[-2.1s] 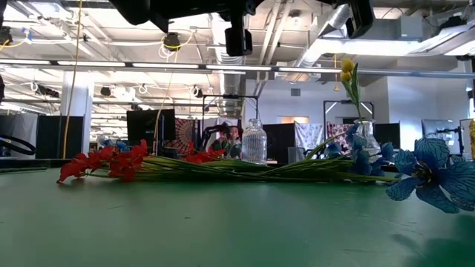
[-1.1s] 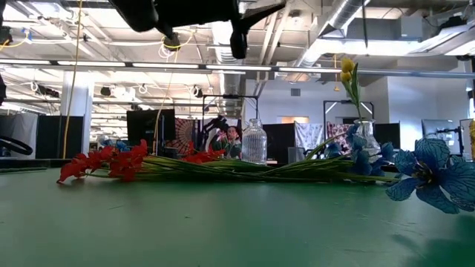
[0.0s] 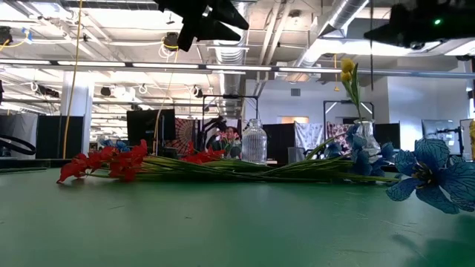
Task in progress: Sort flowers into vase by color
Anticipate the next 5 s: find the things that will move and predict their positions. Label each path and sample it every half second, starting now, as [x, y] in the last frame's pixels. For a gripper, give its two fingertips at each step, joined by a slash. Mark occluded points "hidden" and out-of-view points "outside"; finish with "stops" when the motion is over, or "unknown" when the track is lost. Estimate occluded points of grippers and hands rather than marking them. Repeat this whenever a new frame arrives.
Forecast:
yellow tulip: [371, 26] [361, 36] [358, 51] [357, 63] [350, 85] [345, 95] stops
robot's left gripper: [242, 38]/[249, 29] [241, 39]/[248, 30] [240, 41]/[247, 33] [240, 41]/[247, 33] [240, 41]/[247, 33] [240, 42]/[247, 34] [239, 48]/[245, 39] [229, 66]/[233, 59] [225, 84]/[227, 75] [223, 104]/[221, 97] [246, 110]/[249, 108]
robot's right gripper: [364, 41]/[364, 41] [355, 58]/[355, 58] [356, 71]/[356, 71] [351, 81]/[352, 81] [349, 90]/[353, 91] [348, 99]/[357, 100] [346, 92]/[354, 94] [352, 84]/[354, 93] [350, 65]/[345, 81] [338, 84]/[332, 97] [336, 77]/[329, 90]

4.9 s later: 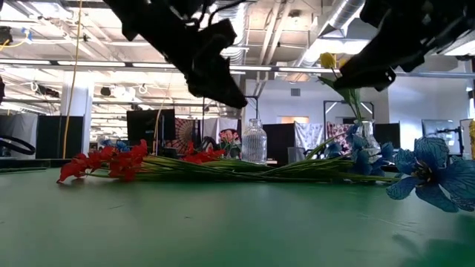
red flower bunch: [223, 160] [223, 160] [223, 162] [217, 153] [211, 114] [213, 82] [217, 68] [216, 68] [214, 48] [275, 19] [307, 6]
robot's left gripper: [241, 111]/[244, 109] [253, 141]/[256, 143] [237, 172]/[237, 177] [226, 164]/[226, 164] [219, 109]/[219, 109] [236, 80]/[237, 80] [244, 69]/[245, 68] [244, 72]/[246, 69] [256, 55]/[257, 38] outside outside
robot's right gripper: [335, 75]/[328, 89] [335, 77]/[329, 90] [340, 79]/[331, 91] [339, 79]/[330, 91] [332, 65]/[322, 72] [303, 56]/[302, 38] [283, 82]/[282, 63] [285, 75]/[285, 73] [279, 91]/[279, 89] [299, 25]/[297, 24] outside

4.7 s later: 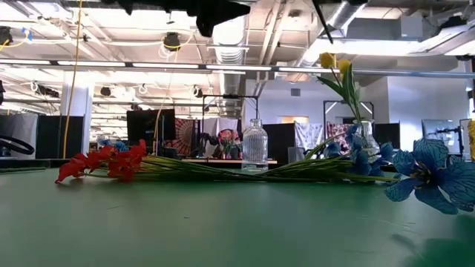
red flower bunch: [315, 6] [301, 6] [286, 6] [277, 6] [277, 6] [277, 6] [277, 4] hidden [246, 51] [246, 56] [245, 62]
robot's left gripper: [250, 10]/outside outside outside outside outside outside outside [247, 59]/[247, 59] [258, 78]/[258, 78] [256, 85]/[256, 85] [252, 94]/[252, 94]
robot's right gripper: outside outside outside outside outside outside outside/[275, 3] [317, 51]/[313, 67] [320, 37]/[312, 55] stops

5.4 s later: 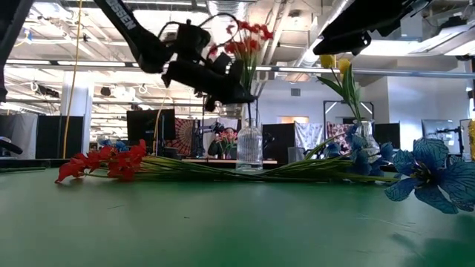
red flower bunch: [246, 71] [249, 82] [252, 96] [250, 97] [247, 97] stops
robot's left gripper: [255, 103]/[255, 103] [256, 112]/[256, 111] [254, 116]/[260, 111] [248, 119]/[255, 115] [231, 112]/[234, 110] [220, 113]/[218, 106] [211, 91]/[205, 80] [219, 75]/[207, 61] [240, 117]/[238, 113] [230, 149]/[233, 149] [226, 173]/[228, 179]

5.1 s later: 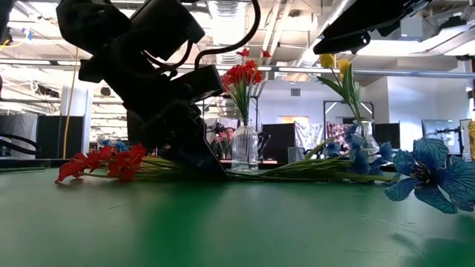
red flower bunch: [172, 167] [176, 163] [196, 146] [193, 101] [186, 99] [191, 100] [191, 100] [189, 100] [188, 100] [188, 74] [189, 36]
robot's left gripper: [223, 176]/[223, 182] [224, 176]/[224, 178] [249, 149]/[249, 149] [239, 114]/[238, 114] [234, 114]/[233, 114] [240, 112]/[239, 112] [238, 112]/[238, 112] [245, 107]/[240, 109] [258, 1]/outside outside [195, 40]/[196, 27]
robot's right gripper: [322, 38]/[312, 53] [322, 38]/[312, 53] [322, 38]/[312, 53] [313, 70]/[305, 81] [290, 114]/[283, 124] [282, 139]/[277, 145] [278, 141]/[278, 142] [280, 143]/[279, 143] [277, 141]/[277, 142] [279, 137]/[278, 138] [280, 27]/[279, 29]

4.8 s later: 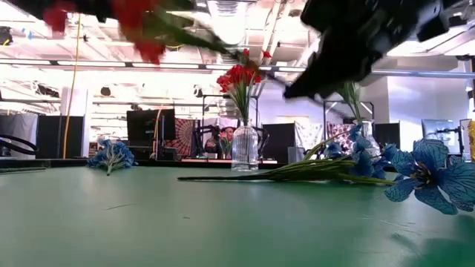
red flower bunch: [189, 36] hidden [284, 2] [283, 3] [285, 2] [281, 3] [277, 3] [275, 4] [273, 5] [259, 11] [240, 20]
robot's left gripper: [194, 25]/[195, 11] [214, 28]/[213, 12] [256, 3]/outside outside outside outside outside outside outside [258, 6]/[258, 6] [241, 53]/[241, 53]
robot's right gripper: [278, 88]/[278, 89] outside outside outside outside outside outside outside outside [269, 17]/[267, 34] [294, 55]/[294, 68]

